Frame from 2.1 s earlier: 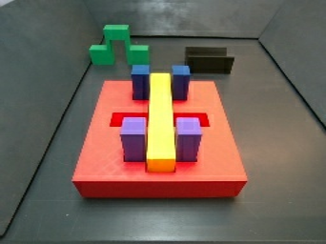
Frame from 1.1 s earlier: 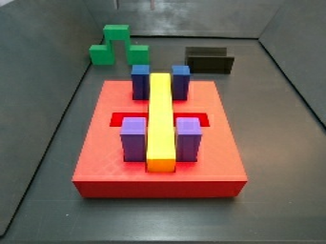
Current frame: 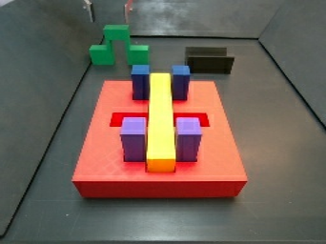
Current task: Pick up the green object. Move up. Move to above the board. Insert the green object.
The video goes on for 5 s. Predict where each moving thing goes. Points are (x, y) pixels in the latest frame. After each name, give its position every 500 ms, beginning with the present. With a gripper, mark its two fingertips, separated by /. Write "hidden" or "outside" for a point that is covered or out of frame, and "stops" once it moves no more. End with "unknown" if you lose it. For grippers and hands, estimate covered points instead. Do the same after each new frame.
gripper: (126, 22)/(94, 21) (125, 22)/(93, 21) (131, 21)/(100, 20) (133, 23)/(101, 22) (135, 23)/(103, 22) (135, 29)/(103, 27) (133, 32)/(103, 30) (133, 39)/(102, 36) (133, 39)/(102, 36) (125, 37)/(111, 36) (126, 36)/(112, 35)

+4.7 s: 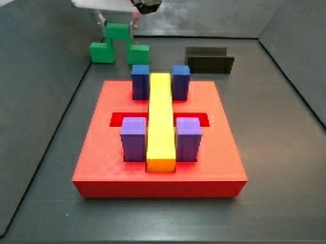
green arch-shaped block: (119, 44) (120, 42) (122, 42) hidden hidden hidden hidden (160, 0) (162, 12) (169, 46) (171, 65)
gripper: (125, 37)/(112, 36) (126, 34)/(112, 33) (128, 34)/(114, 33) (127, 17)/(113, 17) outside outside outside outside outside (182, 22)/(152, 22) (185, 53)/(158, 53)

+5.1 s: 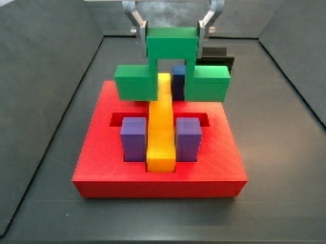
green arch-shaped block: (172, 68) (170, 75) (159, 79) (161, 79) (161, 85) (160, 92) (160, 93) (162, 94) (162, 96) (158, 101) (158, 110)
gripper: (184, 54)/(157, 54) (183, 63)/(156, 63) (172, 65)/(146, 65) (172, 66)/(146, 66) (173, 74)/(148, 74) (172, 79)/(147, 79) (171, 80)/(146, 81) (175, 82)/(150, 82) (173, 85)/(149, 85) (170, 90)/(146, 90) (170, 105)/(147, 105)

